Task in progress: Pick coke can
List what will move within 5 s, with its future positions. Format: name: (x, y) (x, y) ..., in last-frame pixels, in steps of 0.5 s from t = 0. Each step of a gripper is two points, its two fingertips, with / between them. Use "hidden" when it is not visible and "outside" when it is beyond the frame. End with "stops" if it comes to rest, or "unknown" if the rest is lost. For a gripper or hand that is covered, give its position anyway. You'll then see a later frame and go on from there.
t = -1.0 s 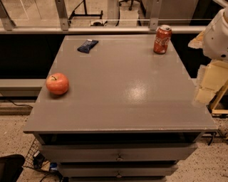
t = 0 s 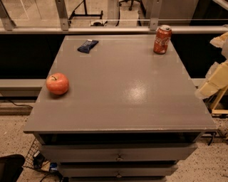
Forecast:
robot gripper: (198, 95)/(211, 42) (192, 73)/(220, 29) (184, 54)/(218, 18) (175, 42)/(212, 14) (166, 37)/(201, 14) (160, 34)/(193, 13) (159, 34)/(192, 14) (155, 38)/(187, 19) (154, 41)/(185, 23) (151, 44)/(179, 29) (149, 47)/(175, 33)

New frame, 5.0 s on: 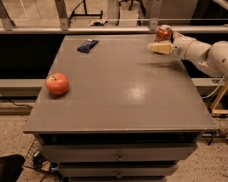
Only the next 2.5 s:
red coke can: (162, 39) (159, 40) (156, 41) (155, 41) (155, 39) (154, 38)
robot gripper: (149, 47)/(175, 33) (150, 44)/(169, 35) (150, 42)/(162, 36) (149, 42)/(160, 36) (149, 41)/(160, 35) (149, 41)/(160, 34)

